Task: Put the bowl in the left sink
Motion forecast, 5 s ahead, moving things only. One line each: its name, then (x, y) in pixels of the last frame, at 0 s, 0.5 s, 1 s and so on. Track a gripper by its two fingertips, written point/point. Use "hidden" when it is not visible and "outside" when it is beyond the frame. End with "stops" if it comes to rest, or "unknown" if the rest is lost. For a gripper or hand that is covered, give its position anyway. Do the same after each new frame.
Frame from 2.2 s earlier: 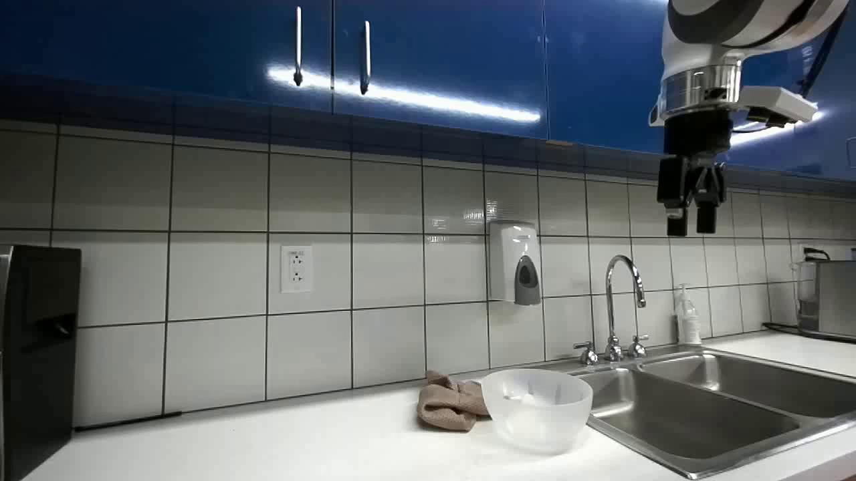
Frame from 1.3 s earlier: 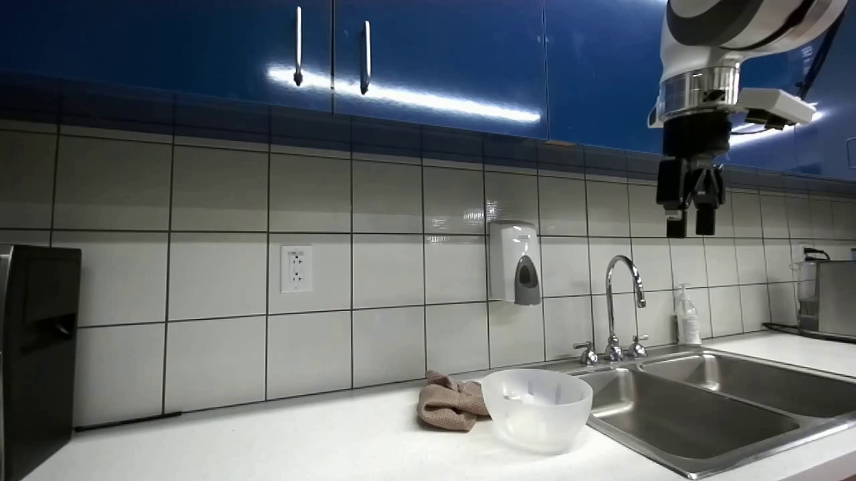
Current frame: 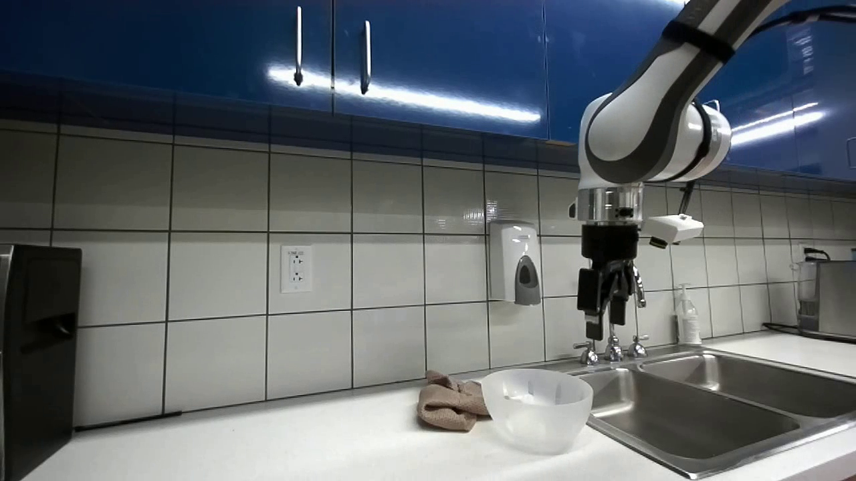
translucent white plastic bowl: (538, 409) (538, 409) (538, 409) (538, 409) (538, 409) (538, 409) (538, 408) (538, 406) (551, 394) (564, 380) (580, 366)
gripper: (615, 322)/(597, 337) (583, 347)/(566, 365) (564, 370)/(548, 390) (559, 392)/(548, 417) (556, 403)/(547, 430) (552, 404)/(543, 431) (549, 407)/(541, 430) (540, 414)/(537, 421) (538, 415)/(537, 416) (546, 403)/(546, 405) (561, 371)/(560, 372)

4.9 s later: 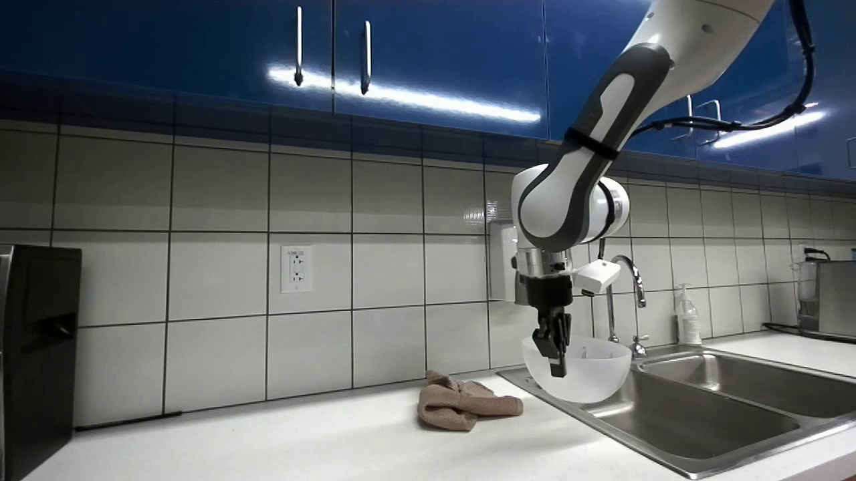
translucent white plastic bowl: (576, 369) (605, 348) (638, 341) (667, 347) (684, 359) (682, 384) (676, 402) (670, 417) (667, 425) stops
gripper: (558, 374)/(558, 376) (583, 351)/(582, 352) (611, 342)/(609, 342) (636, 349)/(635, 350) (652, 359)/(650, 360) (644, 385)/(642, 385) (637, 403)/(635, 404) (630, 419)/(629, 420) (632, 426)/(624, 429) (644, 412)/(619, 423) (664, 380)/(633, 391)

